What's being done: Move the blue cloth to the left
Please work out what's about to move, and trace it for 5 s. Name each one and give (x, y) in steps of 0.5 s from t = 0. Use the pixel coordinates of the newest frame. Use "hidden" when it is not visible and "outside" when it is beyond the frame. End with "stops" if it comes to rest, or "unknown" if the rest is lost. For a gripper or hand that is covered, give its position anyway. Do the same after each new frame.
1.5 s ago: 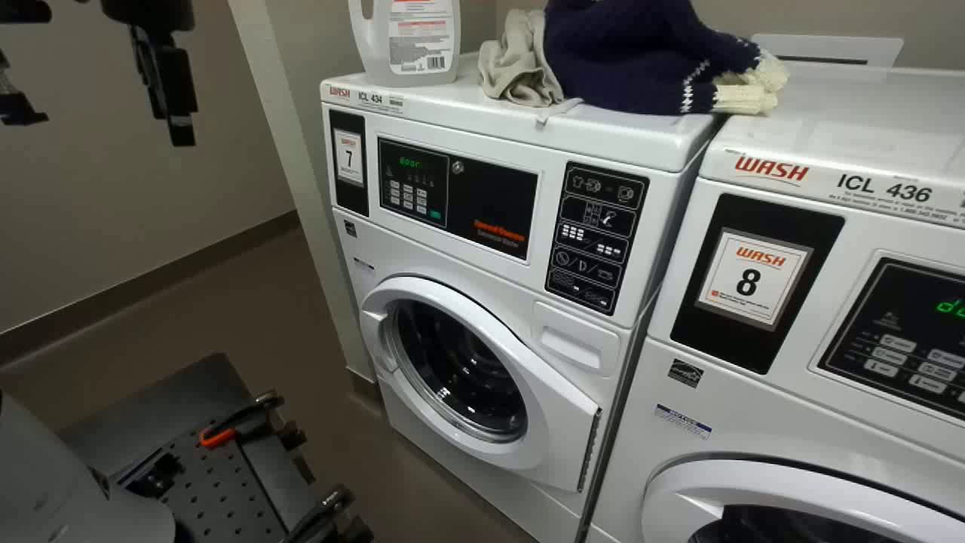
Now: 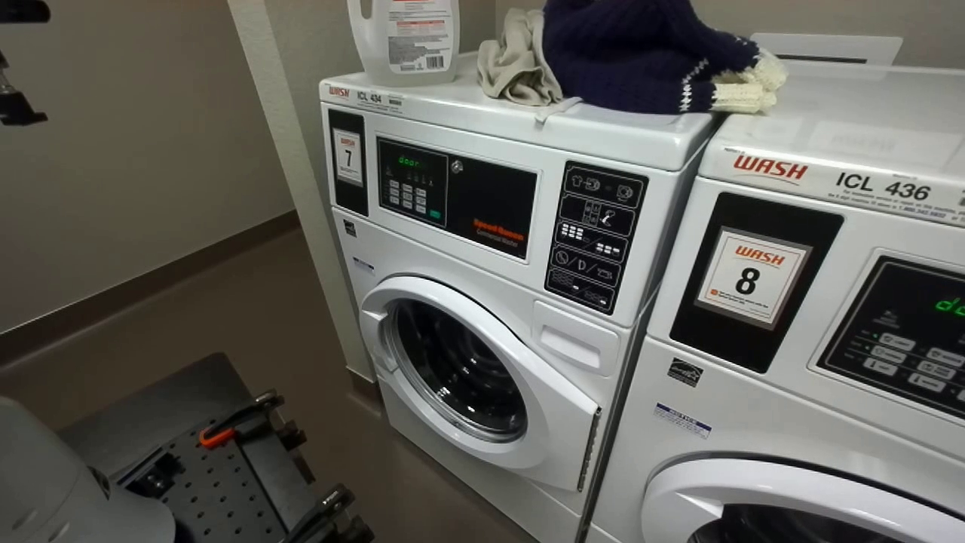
navy knit sweater with cream trim: (645, 54) (645, 54) (645, 54) (645, 54) (646, 54) (650, 54) (653, 53) (658, 47) (663, 30) (641, 20) (616, 14)

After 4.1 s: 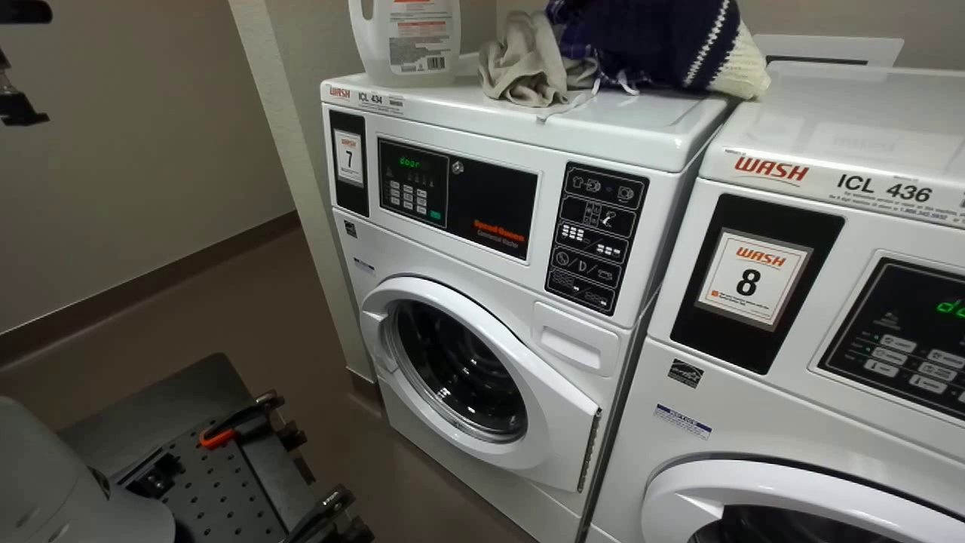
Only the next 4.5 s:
navy knit sweater with cream trim: (659, 24) (634, 18) (609, 13) (543, 9) (528, 12) (524, 16) stops

